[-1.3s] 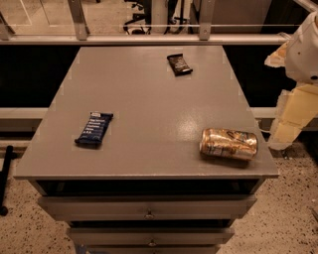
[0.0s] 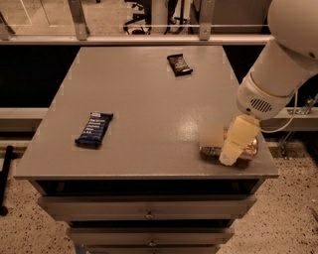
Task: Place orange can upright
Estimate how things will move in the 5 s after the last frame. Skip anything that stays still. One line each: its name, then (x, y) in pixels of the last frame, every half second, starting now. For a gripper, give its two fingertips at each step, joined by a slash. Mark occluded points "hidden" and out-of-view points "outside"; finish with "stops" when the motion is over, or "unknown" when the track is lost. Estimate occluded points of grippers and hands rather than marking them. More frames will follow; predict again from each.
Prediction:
orange can: (229, 144) (229, 144) (229, 144) (227, 148) (222, 142) (214, 131) (207, 121) (205, 117) (208, 117) (213, 118) (217, 121)
robot gripper: (226, 162)/(236, 118) (217, 171)/(229, 123) (209, 177)/(222, 128) (208, 169)/(216, 132) (203, 157)/(210, 125) (196, 143)/(203, 114) (189, 129)/(197, 102) (191, 124)/(199, 98) (197, 121)/(205, 97) (204, 121)/(213, 99) (210, 125)/(218, 102)

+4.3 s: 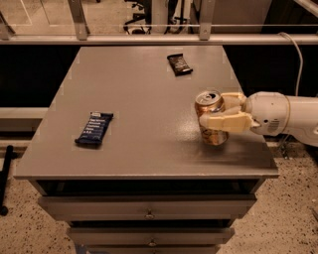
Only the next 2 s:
orange can: (212, 118) (216, 120) (220, 123) (222, 125) (222, 125)
robot gripper: (202, 120)/(211, 98) (208, 124)/(216, 101) (213, 128)/(221, 104) (220, 138)/(226, 104) (234, 160)/(232, 97)

